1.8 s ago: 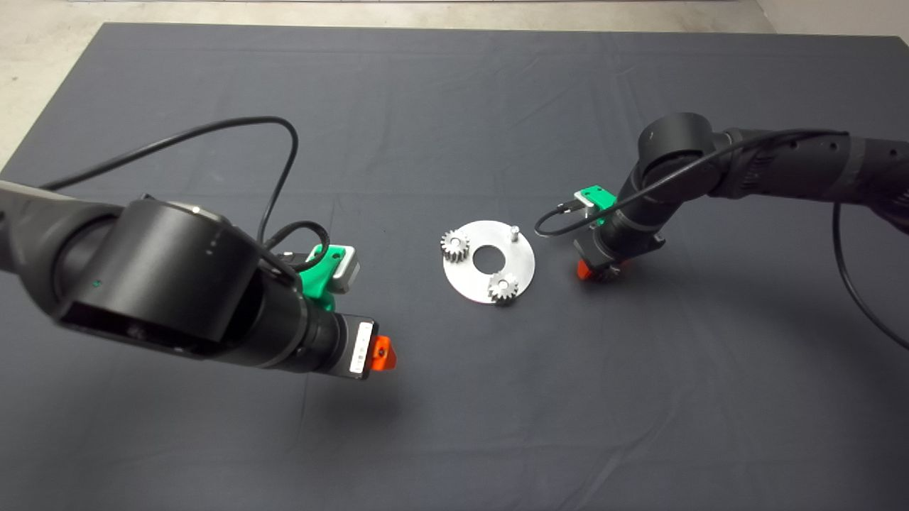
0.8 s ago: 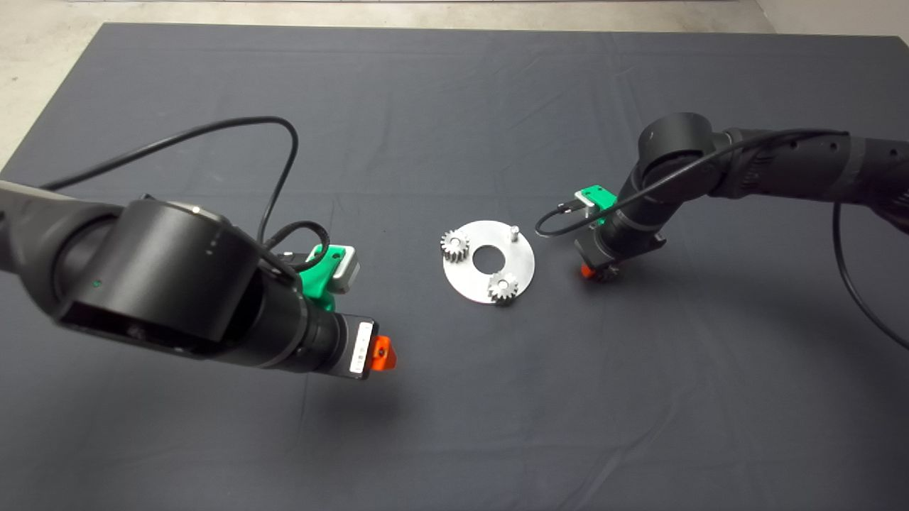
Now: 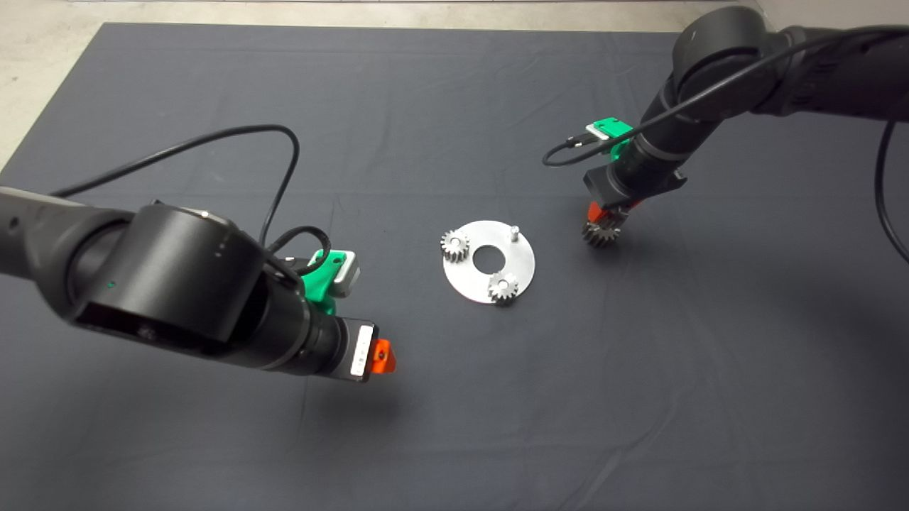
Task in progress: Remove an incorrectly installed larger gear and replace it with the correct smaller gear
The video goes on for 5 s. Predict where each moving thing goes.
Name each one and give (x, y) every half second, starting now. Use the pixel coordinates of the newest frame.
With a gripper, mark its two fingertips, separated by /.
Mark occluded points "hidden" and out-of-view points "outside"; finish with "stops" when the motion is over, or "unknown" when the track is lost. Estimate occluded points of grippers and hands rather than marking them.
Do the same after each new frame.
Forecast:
small silver gear: (612, 214) (611, 236) (614, 254) (588, 260) (564, 257) (560, 238) (552, 231) (544, 229) (538, 227) (533, 231) (531, 234)
robot's left gripper: (315, 357)/(387, 363) (304, 374)/(377, 384) (294, 397)/(367, 406) (282, 396)/(356, 402) stops
robot's right gripper: (598, 223)/(622, 216) (596, 237)/(622, 231) (606, 264)/(632, 260) (577, 270)/(603, 265) (549, 263)/(574, 257) (548, 241)/(573, 237) (544, 232)/(567, 227) (530, 234)/(552, 229) (529, 231)/(550, 225) (521, 231)/(542, 225) (520, 239)/(541, 233)

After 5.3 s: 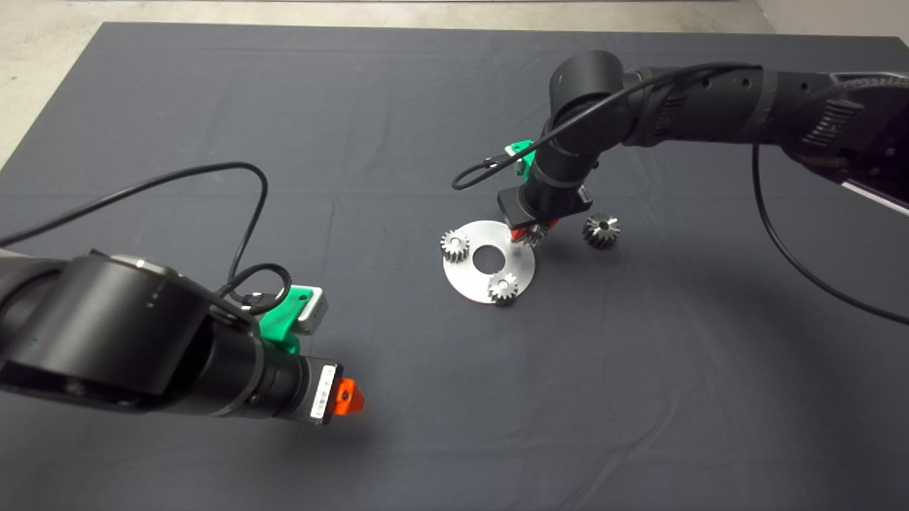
robot's left gripper: (283, 394)/(356, 401) (284, 390)/(357, 398) (286, 386)/(358, 393) (286, 386)/(358, 393) (286, 392)/(358, 398) (286, 391)/(358, 398) (286, 391)/(358, 398) (286, 391)/(359, 398) (287, 391)/(359, 398) (286, 388)/(358, 395) (284, 366)/(353, 369)

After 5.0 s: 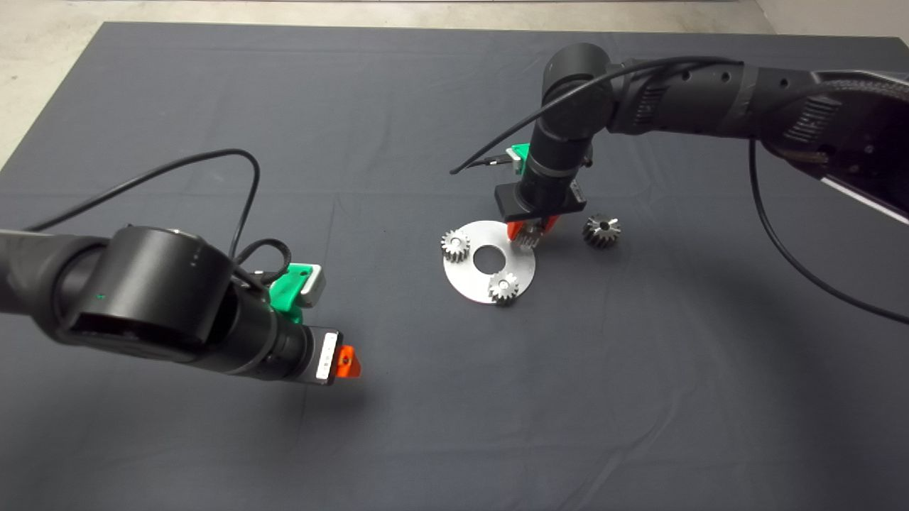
small silver gear: (530, 233) (526, 257) (535, 261) (546, 264) (557, 267) (548, 232) (539, 196) (538, 188) (535, 200) (528, 214) (521, 226)
robot's left gripper: (284, 366)/(353, 369) (282, 360)/(350, 365) (291, 353)/(359, 358) (295, 350)/(361, 356) (294, 348)/(361, 354) (295, 347)/(361, 352) (309, 342)/(375, 348) (322, 337)/(387, 344) stops
robot's right gripper: (519, 240)/(540, 237) (515, 262)/(536, 257) (512, 297)/(533, 289) (546, 290)/(567, 283) (546, 271)/(567, 266) (541, 244)/(561, 239) (530, 206)/(550, 200) (529, 191)/(550, 186) (525, 205)/(545, 200) (521, 219)/(541, 215) (509, 235)/(530, 230)

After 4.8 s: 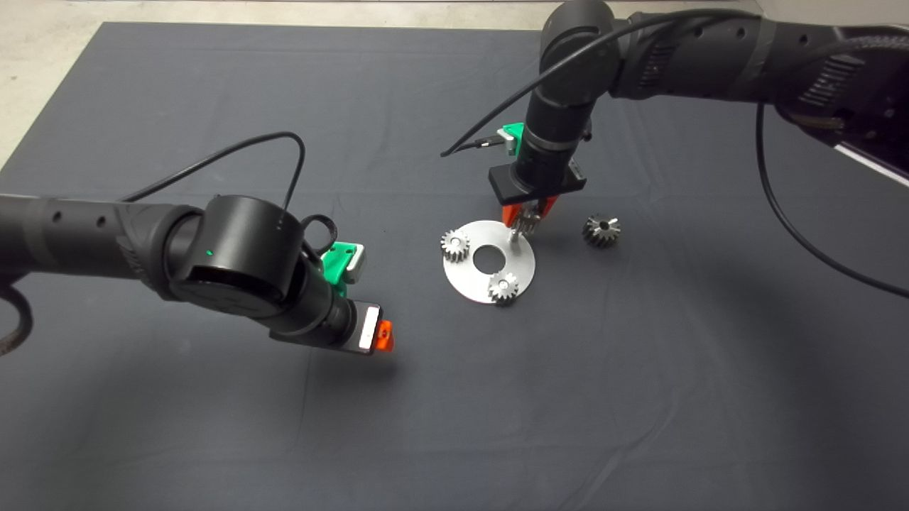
robot's right gripper: (514, 226)/(535, 221) (502, 241)/(523, 236) (503, 239)/(523, 235) (507, 234)/(528, 230) stops

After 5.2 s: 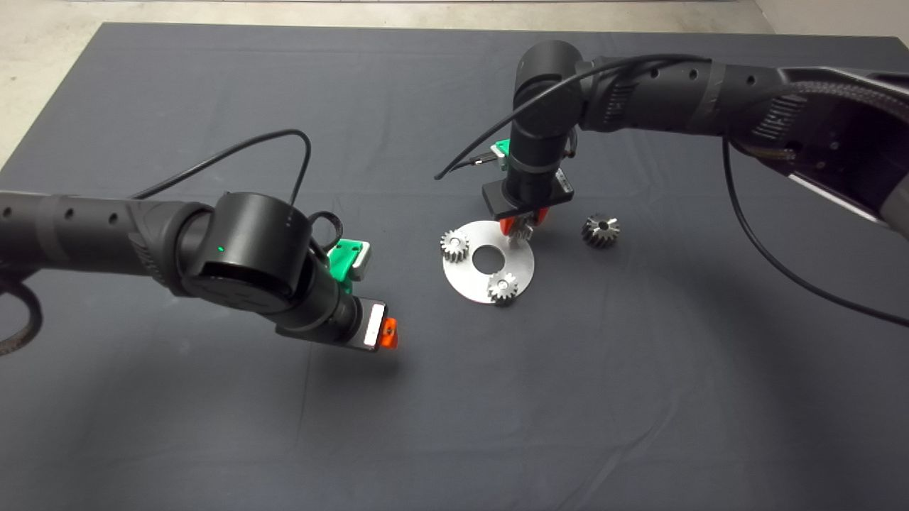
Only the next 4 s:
small silver gear: (521, 227) (521, 227) (521, 227) (518, 227) (510, 227) (506, 239) (503, 250) stops
small silver gear: (503, 290) (503, 290) (503, 290) (503, 290) (501, 290) (494, 296) stops
robot's left gripper: (326, 333)/(390, 341) (315, 322)/(377, 329) (307, 315)/(368, 323) (306, 316)/(367, 323) (303, 313)/(364, 319) (258, 311)/(321, 314) (251, 304)/(311, 310) (261, 296)/(319, 304) (258, 295)/(317, 302)
robot's right gripper: (509, 231)/(529, 226) (510, 231)/(529, 226) (509, 232)/(529, 227) (506, 233)/(526, 228) (498, 234)/(518, 229) (496, 251)/(516, 245) (494, 264)/(514, 259) (495, 262)/(515, 257) (494, 256)/(517, 250)

